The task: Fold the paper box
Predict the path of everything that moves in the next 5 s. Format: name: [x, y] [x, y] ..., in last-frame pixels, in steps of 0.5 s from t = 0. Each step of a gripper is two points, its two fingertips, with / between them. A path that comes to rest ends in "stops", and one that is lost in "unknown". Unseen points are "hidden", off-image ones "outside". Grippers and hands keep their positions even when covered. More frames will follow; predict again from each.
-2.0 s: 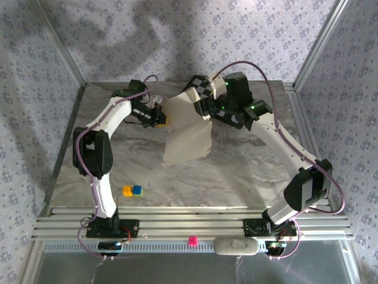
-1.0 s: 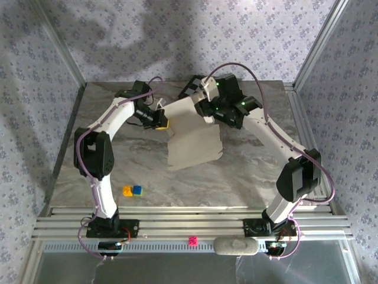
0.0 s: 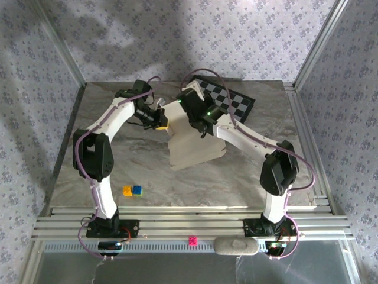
white paper box: [193, 133] [193, 133] [193, 134] [191, 135] [188, 132] [187, 133] [180, 144] [182, 150] [182, 153] [180, 154] [181, 157]
robot's left gripper: [167, 127]/[167, 127] [169, 125]/[169, 125] [167, 123]/[167, 123] [165, 125]/[166, 125] [160, 124]/[160, 124] [159, 125]/[159, 125] [156, 130]/[157, 130] [161, 133]/[161, 133] [164, 134]/[164, 134] [162, 134]/[166, 136] [163, 137]/[168, 139]
robot's right gripper: [206, 100]/[206, 100] [210, 100]/[210, 100] [208, 100]/[209, 100] [207, 103]/[207, 103] [202, 104]/[213, 100] [214, 92]/[228, 91] [201, 117]/[214, 110] [193, 126]/[202, 113] [195, 126]/[199, 118] [196, 125]/[196, 125] [197, 130]/[197, 130]

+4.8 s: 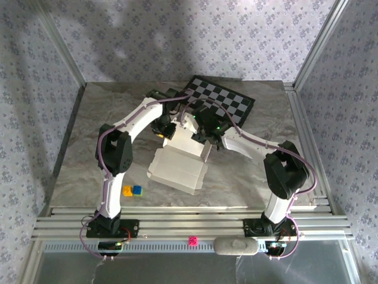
white paper box: [182, 156] [181, 159] [179, 159] [177, 158] [176, 157] [176, 155] [176, 154] [176, 154] [176, 154] [174, 154] [172, 154]
robot's left gripper: [163, 137]/[167, 139] [167, 138]/[168, 138] [166, 138]/[167, 138] [166, 136]/[166, 136] [165, 133]/[169, 134] [170, 126]/[177, 128] [176, 117]/[185, 118] [150, 115]/[159, 113] [155, 132]/[160, 129] [162, 129]/[166, 126] [165, 130]/[169, 127]
robot's right gripper: [197, 128]/[197, 128] [197, 130]/[198, 130] [196, 131]/[198, 127] [200, 123]/[211, 115] [221, 125]/[232, 128] [215, 131]/[224, 136] [216, 125]/[226, 128] [185, 130]/[196, 125] [185, 126]/[192, 121] [182, 126]/[188, 123] [184, 129]/[186, 127]

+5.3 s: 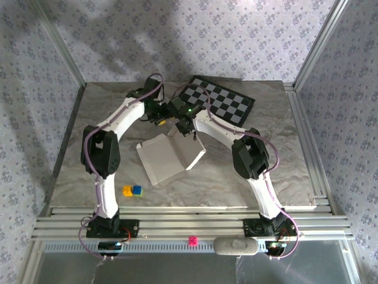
white paper box: [171, 154] [184, 146] [184, 146] [184, 147] [184, 146] [184, 149] [184, 157] [187, 149] stops
robot's left gripper: [165, 121]/[172, 118] [144, 121]/[153, 116] [149, 137]/[158, 131] [154, 132]/[169, 123] [154, 138]/[163, 138] [164, 127]/[164, 127] [177, 124]/[177, 124] [183, 121]/[183, 121] [185, 122]/[185, 122] [185, 121]/[185, 121] [167, 100]/[177, 105]
robot's right gripper: [191, 127]/[192, 126] [204, 137]/[214, 133] [202, 139]/[213, 135] [202, 139]/[213, 137] [202, 139]/[213, 137] [204, 130]/[217, 130] [213, 131]/[224, 127] [207, 136]/[215, 129] [207, 131]/[213, 126] [208, 130]/[208, 130] [209, 130]/[209, 130]

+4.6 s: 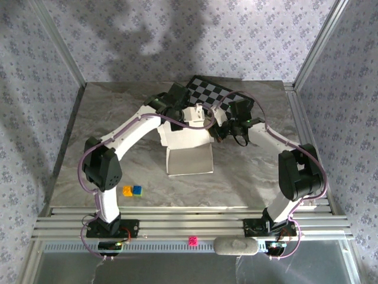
white paper box: [187, 146] [188, 146] [188, 146] [189, 144] [189, 140] [187, 135] [185, 131] [182, 129] [181, 129] [179, 126] [181, 129]
robot's left gripper: [185, 119]/[186, 122] [154, 110]/[165, 114] [153, 135]/[161, 136] [163, 137]/[166, 138] [166, 131]/[166, 131] [169, 124]/[169, 124] [161, 123]/[173, 119] [136, 105]/[144, 95] [159, 112]/[165, 103] [162, 117]/[166, 109] [163, 115]/[165, 111]
robot's right gripper: [208, 131]/[208, 131] [209, 130]/[209, 130] [209, 129]/[209, 129] [209, 128]/[209, 128] [209, 124]/[209, 123] [210, 120]/[210, 120] [206, 121]/[206, 121] [203, 122]/[203, 122] stops

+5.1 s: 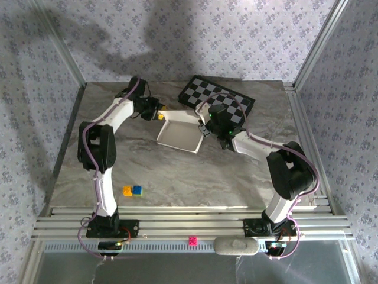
white paper box: [181, 130] [181, 130] [177, 128] [178, 128] [183, 129] [185, 128] [187, 130] [188, 129] [189, 130] [190, 134] [191, 137]
robot's left gripper: [164, 115]/[165, 111] [164, 119]/[168, 108] [143, 114]/[148, 102] [160, 109]/[165, 100] [162, 117]/[165, 109] [163, 118]/[165, 112] [164, 119]/[166, 111] [165, 119]/[166, 114] [166, 120]/[167, 117] [167, 122]/[168, 119] [168, 129]/[168, 126]
robot's right gripper: [202, 119]/[202, 119] [201, 118]/[201, 118] [199, 121]/[199, 121] [199, 121]/[200, 121] [203, 117]/[203, 117] [205, 116]/[205, 116] [205, 114]/[205, 114] [205, 114]/[205, 114] [206, 116]/[206, 116] [206, 120]/[208, 120] [205, 127]/[210, 127]

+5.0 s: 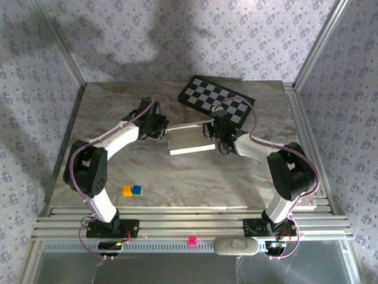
white paper box: [191, 137] [193, 146] [194, 152] [194, 151] [193, 150] [193, 149] [191, 151] [189, 153] [188, 154] [190, 156] [191, 157]
robot's left gripper: [168, 129]/[168, 126] [169, 129]/[170, 127] [171, 131]/[172, 130] [171, 131]/[171, 131] [172, 127]/[172, 127] [171, 126]/[171, 126] [170, 129]/[170, 128] [169, 130]/[169, 130] [166, 138]/[167, 137] [166, 150]/[167, 148] [166, 160]/[168, 158]
robot's right gripper: [205, 127]/[210, 127] [203, 133]/[213, 133] [204, 141]/[215, 141] [202, 138]/[213, 141] [197, 137]/[210, 143] [217, 122]/[224, 133] [213, 137]/[218, 147] [209, 142]/[212, 148] [208, 146]/[211, 149] [209, 149]/[212, 152] [210, 151]/[214, 153]

